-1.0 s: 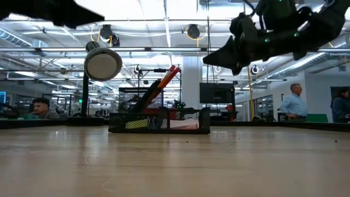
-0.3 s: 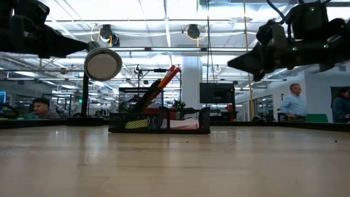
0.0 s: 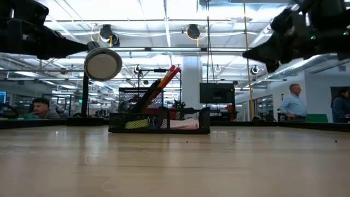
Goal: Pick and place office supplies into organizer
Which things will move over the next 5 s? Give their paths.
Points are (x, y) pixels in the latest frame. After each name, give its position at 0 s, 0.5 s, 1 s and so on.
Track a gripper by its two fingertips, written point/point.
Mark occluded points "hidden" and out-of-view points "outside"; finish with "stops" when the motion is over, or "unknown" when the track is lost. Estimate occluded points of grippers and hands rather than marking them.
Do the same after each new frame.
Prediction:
robot's right gripper: (242, 57)/(242, 57) (255, 60)/(255, 60) (256, 55)/(256, 55) (256, 46)/(256, 47) stops

